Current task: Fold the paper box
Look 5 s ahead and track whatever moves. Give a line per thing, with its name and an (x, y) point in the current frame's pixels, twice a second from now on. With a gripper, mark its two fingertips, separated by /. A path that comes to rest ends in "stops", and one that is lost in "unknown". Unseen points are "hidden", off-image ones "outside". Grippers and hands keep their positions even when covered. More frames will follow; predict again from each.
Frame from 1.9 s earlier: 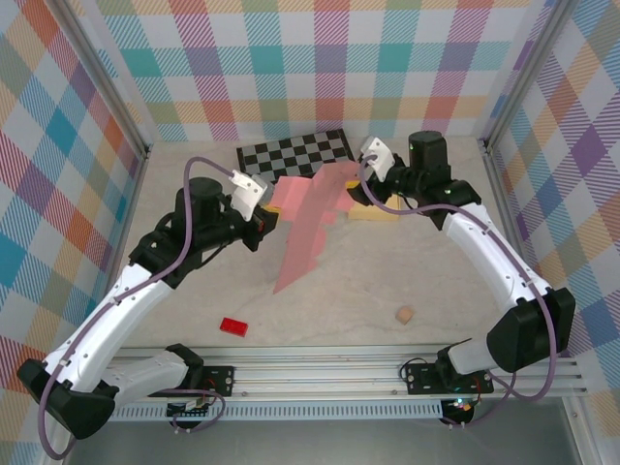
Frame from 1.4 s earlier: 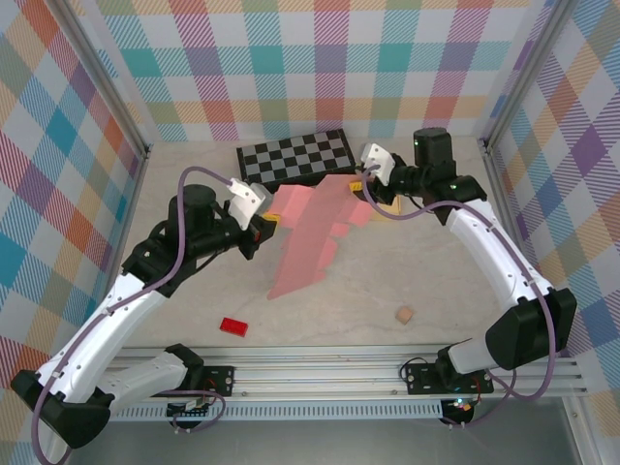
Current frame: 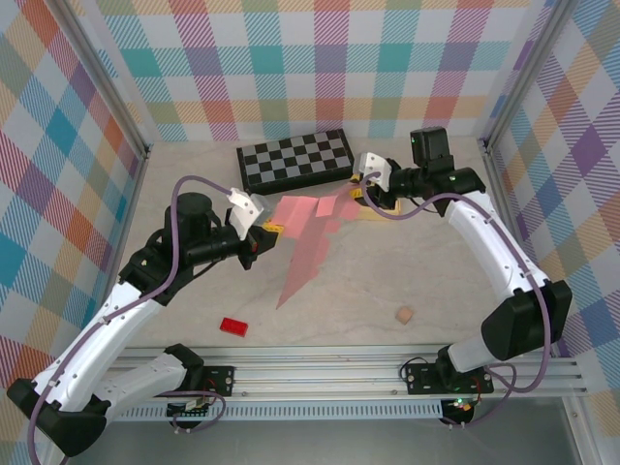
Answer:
pink paper box: (312, 232) (311, 233) (314, 229) (321, 218) (327, 236) (339, 261) (336, 260) (334, 266) (331, 266) (326, 268) (320, 271)
robot's left gripper: (283, 229)/(283, 229) (284, 230)/(284, 230) (256, 209)/(274, 224) (243, 206)/(264, 218) (243, 197)/(265, 210) (237, 199)/(259, 208) (265, 212)/(283, 218) (279, 210)/(294, 217) (291, 219)/(304, 227) (302, 218)/(312, 228) (314, 226)/(318, 231)
robot's right gripper: (350, 194)/(351, 182) (348, 192)/(349, 186) (360, 194)/(360, 193) (369, 186)/(370, 185) (368, 190)/(368, 189) (365, 213)/(365, 212) (355, 215)/(355, 214) (351, 222)/(351, 221) (349, 223)/(349, 223) (355, 227)/(355, 227) (348, 231)/(348, 230)

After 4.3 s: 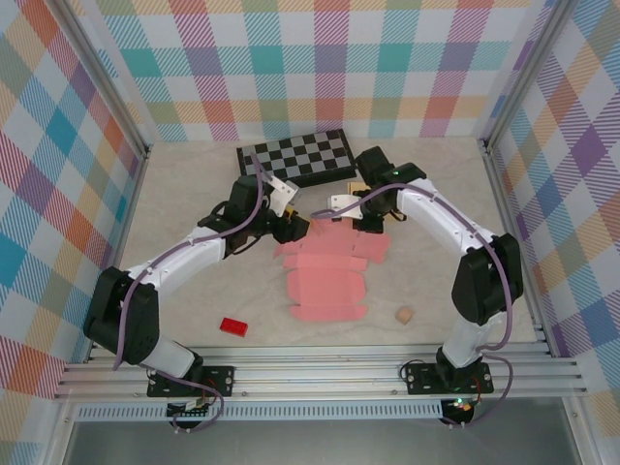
pink paper box: (328, 266) (323, 270) (317, 271) (326, 267) (328, 264) (326, 265) (322, 266) (319, 264) (327, 264) (334, 264) (336, 268)
robot's left gripper: (299, 216)/(310, 224) (309, 228)/(319, 239) (315, 226)/(319, 231) (270, 218)/(290, 225) (253, 267)/(272, 265) (270, 260)/(286, 259) (281, 260)/(295, 260) (293, 258)/(293, 258) (263, 252)/(282, 256) (257, 251)/(276, 255) (266, 250)/(284, 256)

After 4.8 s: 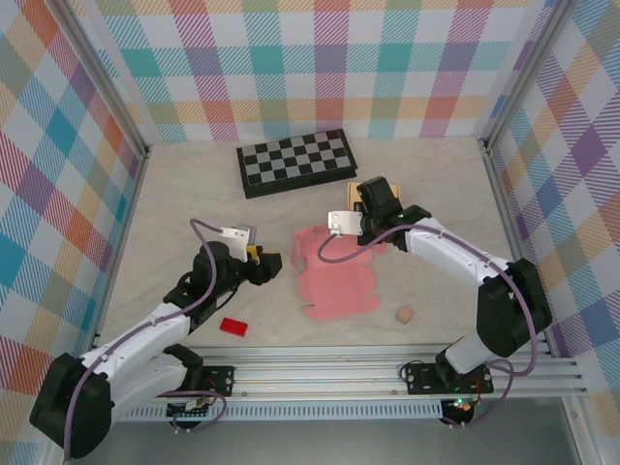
robot's left gripper: (263, 248)/(281, 254) (272, 253)/(287, 259) (282, 256)/(294, 262) (288, 260)/(299, 267) (296, 266)/(306, 273) (296, 267)/(307, 274) (292, 265)/(303, 273) (252, 268)/(270, 270) (270, 265)/(285, 270) (282, 262)/(294, 268) (288, 257)/(301, 265)
robot's right gripper: (355, 222)/(355, 222) (350, 225)/(350, 224) (346, 226)/(346, 225) (343, 226)/(343, 225) (344, 227)/(344, 227) (343, 229)/(343, 229) stops

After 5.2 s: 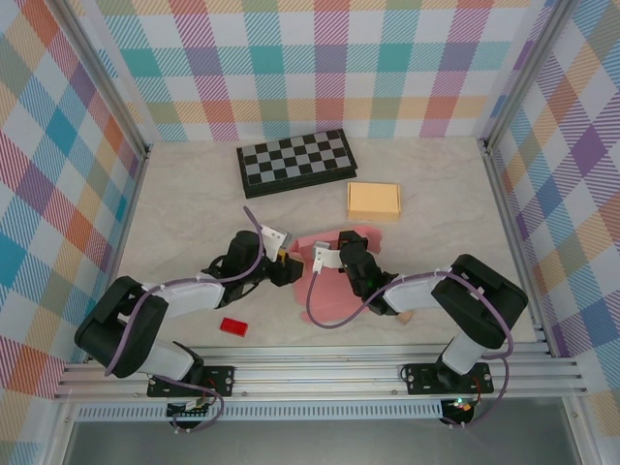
robot's left gripper: (290, 256)/(303, 263) (293, 251)/(306, 258) (294, 249)/(308, 255) (299, 243)/(306, 246) (293, 241)/(297, 243) (301, 245)/(305, 247) (307, 247)/(310, 250) (295, 245)/(305, 253) (295, 241)/(305, 247) (302, 235)/(311, 241) (309, 235)/(318, 240)
robot's right gripper: (343, 233)/(343, 232) (344, 233)/(344, 233) (344, 233)/(344, 233) (344, 233)/(344, 233) (345, 237)/(349, 228) (350, 226)/(361, 213) (343, 250)/(351, 238) (343, 246)/(349, 238) (343, 245)/(348, 238) (349, 242)/(353, 237) (349, 242)/(353, 238)

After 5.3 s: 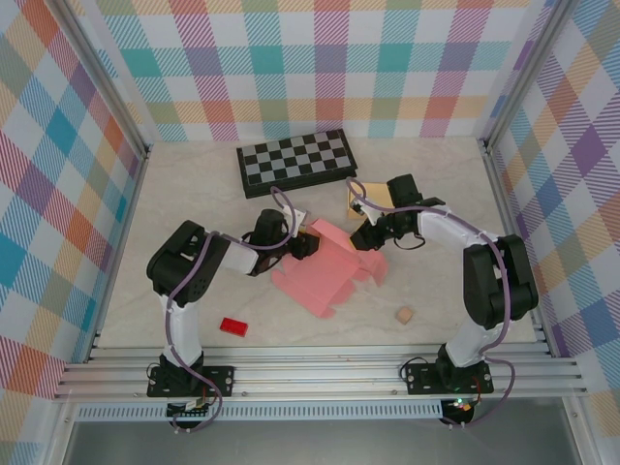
robot's left gripper: (310, 234)/(319, 238) (315, 232)/(318, 233) (306, 230)/(319, 236) (298, 227)/(310, 234) (315, 224)/(324, 230) (309, 229)/(320, 237) (291, 223)/(303, 229) (312, 223)/(324, 233) (312, 230)/(317, 233) (300, 239)/(310, 243) (272, 253)/(290, 260)
robot's right gripper: (349, 243)/(352, 238) (349, 238)/(353, 234) (350, 239)/(353, 236) (350, 239)/(354, 235) (349, 238)/(353, 235) (347, 239)/(351, 236) (347, 239)/(351, 235) (346, 238)/(350, 234) (345, 238)/(349, 235) (337, 243)/(341, 241) (336, 248)/(339, 244)

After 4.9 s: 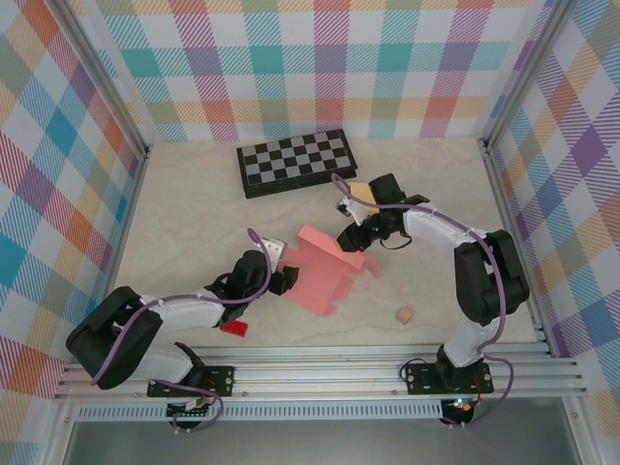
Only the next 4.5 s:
pink paper box: (322, 268) (321, 270) (321, 269) (320, 266) (319, 266) (319, 265) (319, 261) (320, 255) stops
robot's left gripper: (275, 258)/(294, 265) (287, 239)/(304, 247) (296, 234)/(311, 242) (304, 234)/(306, 235) (285, 239)/(300, 245) (285, 239)/(301, 245) (299, 228)/(304, 230) (297, 227)/(299, 227) (293, 227)/(294, 228) (292, 228)/(294, 228)
robot's right gripper: (336, 246)/(340, 243) (337, 247)/(340, 243) (338, 247)/(340, 243) (338, 243)/(341, 240) (338, 243)/(342, 240) (339, 243)/(342, 239) (339, 242)/(342, 238) (339, 237)/(343, 233) (345, 217)/(353, 214) (337, 221)/(345, 222)

